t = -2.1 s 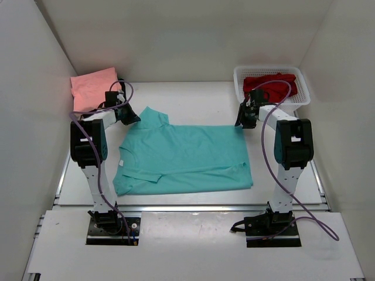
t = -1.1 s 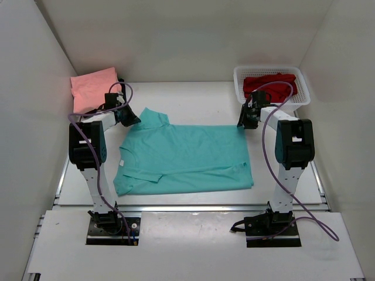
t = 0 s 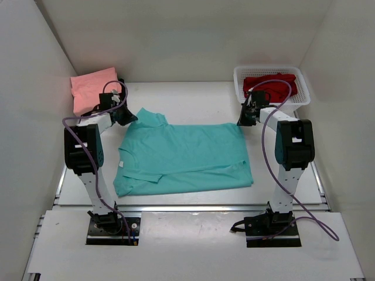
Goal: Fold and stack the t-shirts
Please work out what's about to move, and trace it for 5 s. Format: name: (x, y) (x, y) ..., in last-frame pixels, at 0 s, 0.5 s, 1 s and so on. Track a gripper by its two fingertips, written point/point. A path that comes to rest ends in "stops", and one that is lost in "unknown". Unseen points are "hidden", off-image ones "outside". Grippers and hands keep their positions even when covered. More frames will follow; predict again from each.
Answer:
teal t-shirt: (180, 156) (181, 157) (181, 164) (182, 167) (182, 169) (182, 169) (185, 166) (190, 154) (195, 147) stops
robot's left gripper: (136, 118)/(136, 118) (135, 126)/(135, 126) (130, 136)/(130, 136) (128, 152)/(128, 152) (126, 160)/(126, 160) (135, 163)/(137, 162) (150, 160)/(151, 159) (166, 123)/(166, 123) (183, 112)/(183, 112) (191, 109)/(191, 108) (190, 107)/(190, 107)
robot's right gripper: (238, 124)/(240, 124) (241, 126)/(242, 126) (243, 142)/(244, 142) (244, 150)/(245, 150) (245, 153)/(246, 153) (244, 145)/(250, 145) (232, 148)/(234, 148) (224, 161)/(225, 161) (201, 176)/(202, 176) (191, 159)/(192, 159) (212, 173)/(214, 173)

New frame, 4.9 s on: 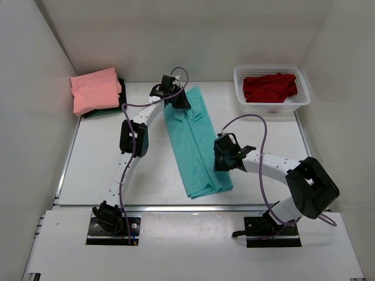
teal t-shirt: (196, 143) (192, 146) (192, 146) (192, 146) (192, 146) (191, 149) (188, 145) (186, 134) (185, 129) stops
robot's left gripper: (190, 107)/(190, 107) (192, 107)/(192, 107) (175, 116)/(178, 115) (165, 187)/(171, 185) (173, 193)/(181, 190) (179, 194)/(179, 194) (174, 189)/(174, 189) (171, 149)/(171, 149) (163, 137)/(163, 137) (163, 126)/(166, 122) (160, 140)/(163, 136)
robot's right gripper: (214, 168)/(215, 168) (205, 177)/(206, 177) (217, 146)/(225, 146) (225, 186)/(232, 186) (221, 193)/(227, 193) (220, 196)/(221, 196) (214, 190)/(215, 190) (208, 148)/(209, 148) (206, 133)/(207, 133) (205, 122)/(208, 123) (215, 133)/(221, 133)

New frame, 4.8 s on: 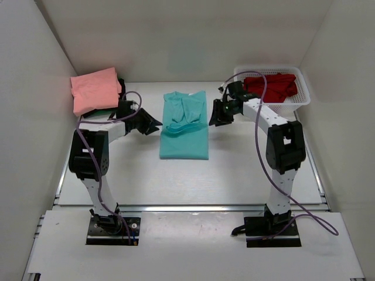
teal t-shirt: (185, 126) (185, 126) (185, 126) (185, 125) (186, 137) (188, 147) (189, 149) (189, 146) (189, 145) (190, 145) (186, 144)
robot's left gripper: (159, 129)/(162, 125) (157, 148)/(163, 144) (156, 159)/(162, 155) (164, 153)/(164, 153) (165, 159)/(165, 159) (166, 181)/(166, 181) (164, 162)/(164, 162) (160, 133)/(163, 129) (155, 134)/(161, 130) (160, 147)/(174, 144) (172, 147)/(172, 147)
robot's right gripper: (210, 124)/(215, 125) (209, 151)/(217, 151) (204, 156)/(211, 157) (202, 158)/(204, 158) (214, 157)/(215, 157) (219, 186)/(220, 186) (218, 161)/(219, 162) (211, 122)/(214, 123) (218, 118)/(223, 121) (229, 126)/(234, 128) (234, 127)/(240, 129)

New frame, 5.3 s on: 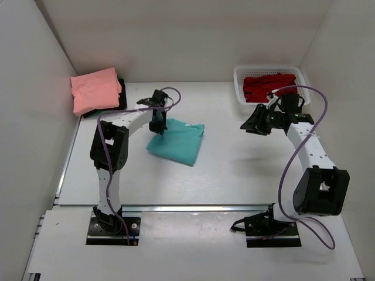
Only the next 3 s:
teal t-shirt: (177, 141) (141, 107) (128, 84) (106, 81) (101, 82) (102, 89) (100, 90)
robot's left gripper: (160, 133)/(160, 133) (131, 93)/(131, 93) (112, 71)/(112, 71) (87, 73)/(87, 73) (78, 75)/(79, 75) (93, 97)/(107, 88) (139, 105)/(156, 101)
robot's right gripper: (241, 127)/(246, 130) (248, 137)/(253, 140) (244, 139)/(248, 142) (238, 132)/(242, 135) (238, 132)/(241, 135) (237, 133)/(242, 136) (232, 144)/(238, 147)

